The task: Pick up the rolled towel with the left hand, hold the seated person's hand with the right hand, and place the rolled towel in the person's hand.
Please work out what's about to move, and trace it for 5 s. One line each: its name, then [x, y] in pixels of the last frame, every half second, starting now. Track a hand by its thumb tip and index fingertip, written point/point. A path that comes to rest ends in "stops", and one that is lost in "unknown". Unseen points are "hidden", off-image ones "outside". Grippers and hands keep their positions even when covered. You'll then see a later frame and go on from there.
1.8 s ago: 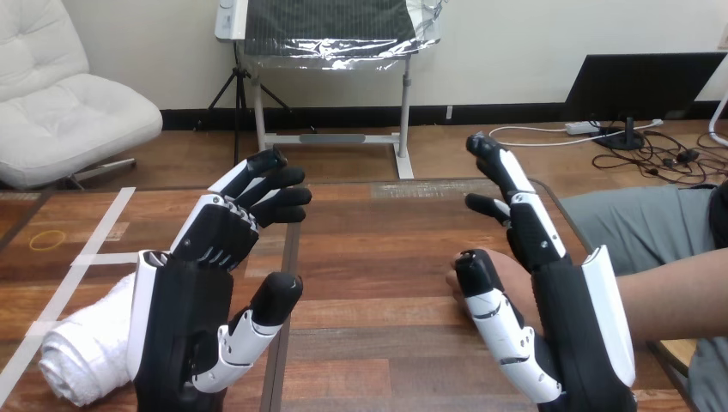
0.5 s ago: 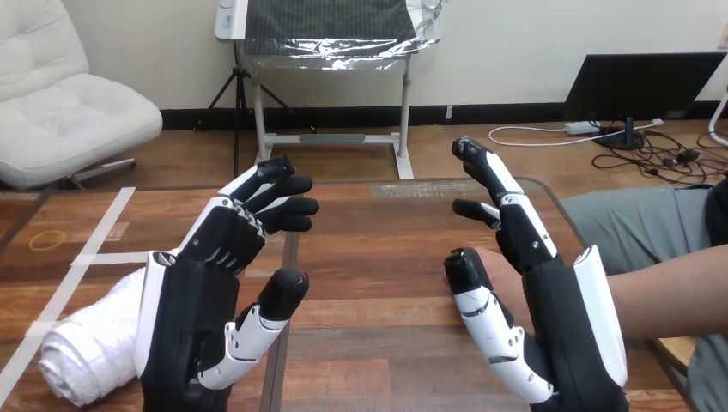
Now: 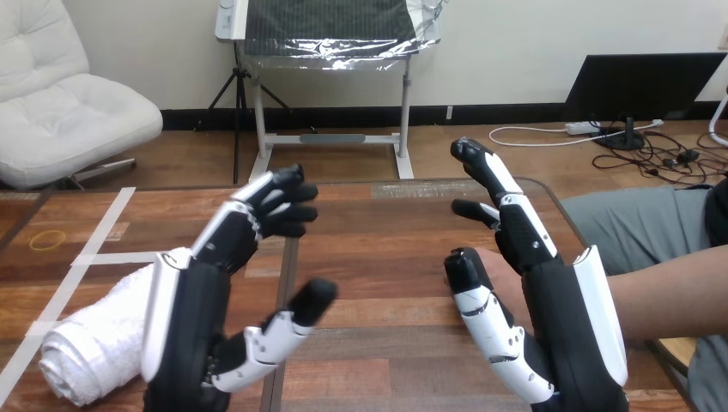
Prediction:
rolled white towel: [129, 324] [129, 324] [129, 324] [129, 324] [131, 323] [133, 322] [136, 320] [138, 318] [140, 316] [147, 305] [153, 294]
left robot hand: [328, 287]/[298, 172] [338, 293]/[285, 180] [310, 267]/[242, 168] [280, 283]/[207, 187] [259, 299]/[178, 206] [240, 312]/[148, 222] [224, 321]/[124, 236] [218, 314]/[123, 236] [213, 307]/[122, 237] [214, 306]/[133, 236] [214, 306]/[142, 236]
right robot hand: [458, 254]/[456, 146] [448, 258]/[446, 153] [440, 262]/[437, 162] [438, 266]/[437, 169] [445, 264]/[447, 168] [453, 260]/[459, 164] [460, 254]/[469, 158] [464, 238]/[468, 147] [467, 223]/[468, 136] [468, 228]/[465, 142] [470, 235]/[465, 150]

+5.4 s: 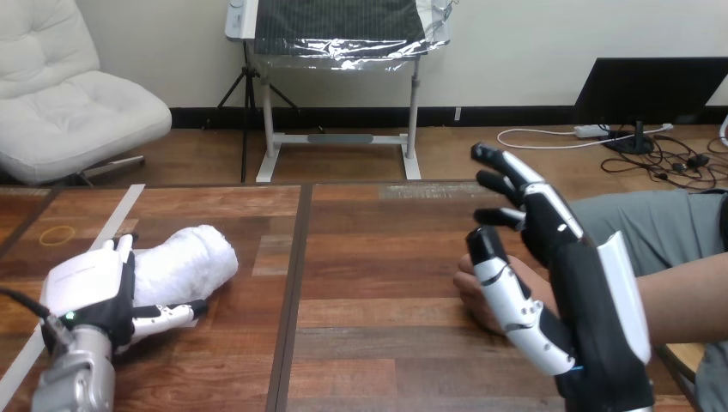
rolled white towel: [151, 292] [150, 291] [151, 291] [155, 292] [165, 294] [169, 295] [172, 296] [175, 297] [183, 299] [196, 305] [222, 313]
left robot hand: [206, 306]/[134, 236] [201, 303]/[130, 235] [198, 309]/[135, 241] [191, 318]/[143, 248] [192, 325]/[152, 255] [194, 327]/[156, 258] [196, 328]/[159, 261] [200, 329]/[163, 262] [212, 332]/[177, 264] [226, 337]/[194, 270] [253, 347]/[221, 280]
right robot hand: [479, 232]/[474, 150] [487, 226]/[479, 143] [483, 227]/[472, 148] [480, 228]/[467, 153] [479, 229]/[463, 158] [476, 229]/[456, 165] [472, 230]/[448, 172] [469, 234]/[446, 180] [468, 236]/[445, 184] [464, 235]/[443, 184] [459, 238]/[441, 185]

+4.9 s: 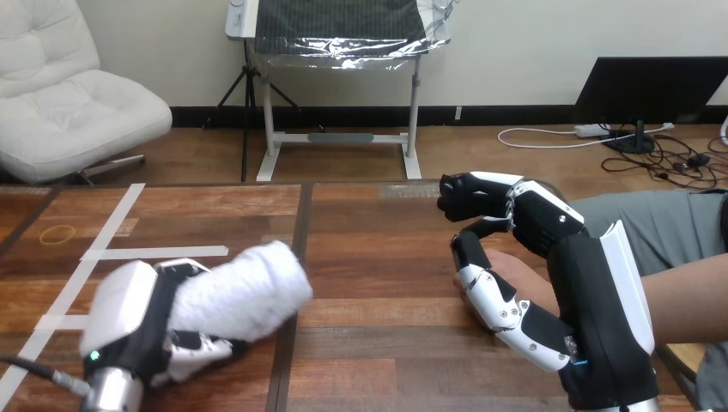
rolled white towel: [216, 312] [249, 315] [287, 305] [307, 281] [317, 246] [328, 212] [330, 203] [325, 202] [324, 209] [324, 210] [318, 202]
left robot hand: [246, 345]/[215, 278] [282, 351]/[245, 285] [319, 342]/[271, 276] [343, 319]/[282, 255] [355, 291]/[286, 224] [367, 263]/[290, 194] [369, 254]/[288, 184] [363, 253]/[284, 182] [362, 257]/[287, 189] [360, 257]/[289, 189] [353, 250]/[282, 182]
right robot hand: [461, 237]/[441, 184] [453, 241]/[439, 185] [450, 242]/[438, 183] [453, 244]/[442, 183] [464, 250]/[460, 182] [475, 257]/[477, 180] [483, 288]/[493, 187] [496, 309]/[504, 185] [501, 324]/[497, 201] [513, 332]/[497, 216] [535, 336]/[513, 223]

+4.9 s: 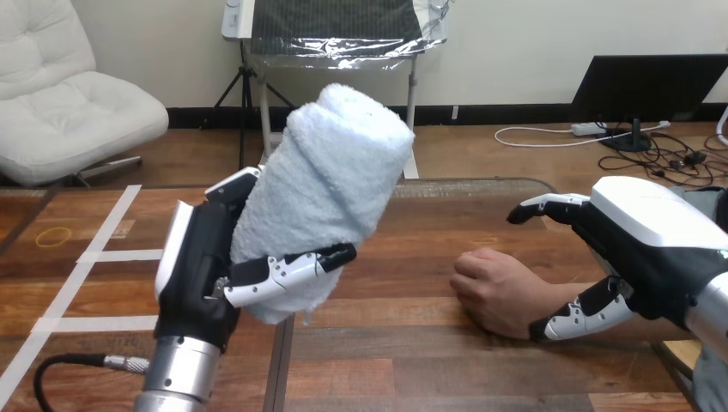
rolled white towel: [320, 203] [312, 201] [299, 204] [293, 209] [290, 217] stops
left robot hand: [355, 250]/[283, 182] [347, 249]/[275, 181] [336, 252]/[264, 183] [329, 256]/[258, 188] [326, 262]/[256, 195] stops
right robot hand: [530, 331]/[510, 219] [555, 354]/[528, 241] [575, 362]/[551, 253] [582, 365]/[565, 259] [581, 364]/[572, 262] [581, 366]/[577, 268] [582, 370]/[581, 277] [580, 371]/[580, 283] [580, 369]/[580, 285] stops

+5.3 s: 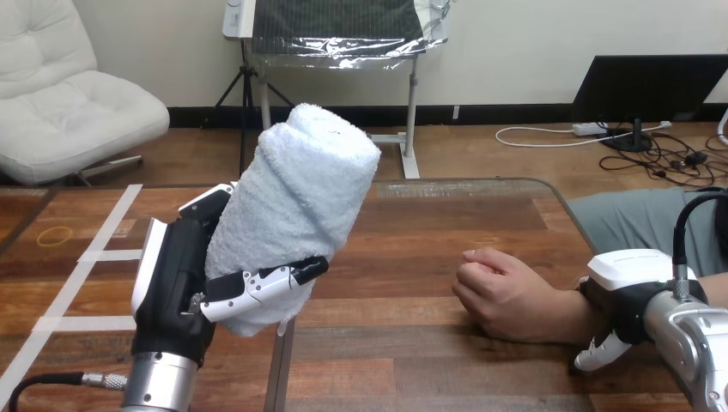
rolled white towel: [290, 219] [290, 219] [288, 227] [286, 235] [289, 243] [296, 252] [307, 259] [329, 261] [349, 256] [372, 247] [384, 248]
left robot hand: [326, 263]/[255, 197] [326, 263]/[255, 197] [325, 269]/[255, 204] [322, 274]/[255, 213] [323, 277]/[261, 222] [328, 282]/[271, 230] [337, 289]/[285, 236] [358, 293]/[309, 237] [375, 291]/[330, 231] [397, 285]/[354, 222] [413, 286]/[368, 223]
right robot hand: [576, 365]/[579, 288] [574, 364]/[576, 287] [581, 360]/[580, 288] [585, 358]/[584, 288] [587, 357]/[589, 285] [592, 358]/[597, 283] [596, 356]/[605, 277] [591, 341]/[602, 260] [584, 327]/[597, 246] [570, 315]/[584, 233] [562, 311]/[577, 227]
human hand: [463, 254]/[464, 275] [462, 254]/[463, 277] [464, 255]/[465, 277] [469, 256]/[468, 278] [476, 257]/[473, 278] [479, 254]/[469, 280] [478, 246]/[460, 276] [475, 225]/[454, 244] [466, 211]/[450, 220] [462, 205]/[437, 213] [459, 203]/[430, 200]

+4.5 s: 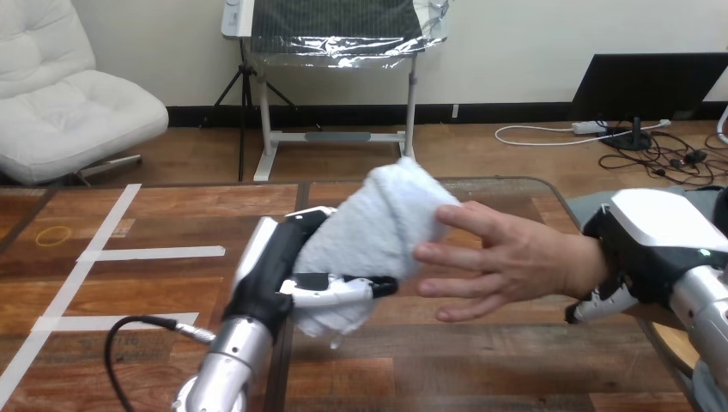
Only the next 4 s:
rolled white towel: [372, 247] [384, 248] [396, 248] [407, 246] [409, 247] [412, 249] [416, 250] [427, 249] [435, 247]
left robot hand: [397, 285]/[354, 222] [413, 286]/[368, 223] [428, 287]/[382, 223] [440, 286]/[393, 221] [444, 288]/[396, 222] [448, 290]/[399, 224] [451, 293]/[405, 224] [456, 295]/[417, 224] [460, 295]/[425, 224]
right robot hand: [570, 315]/[584, 233] [562, 311]/[577, 227] [557, 307]/[571, 222] [559, 307]/[574, 221] [564, 309]/[575, 223] [568, 312]/[577, 225] [571, 316]/[569, 225] [572, 319]/[562, 211] [572, 319]/[561, 198]
human hand: [462, 205]/[437, 213] [459, 203]/[430, 200] [459, 201]/[426, 189] [466, 199]/[434, 185] [469, 200]/[439, 185] [472, 201]/[443, 186] [477, 202]/[450, 189] [485, 201]/[458, 186] [490, 199]/[464, 182]

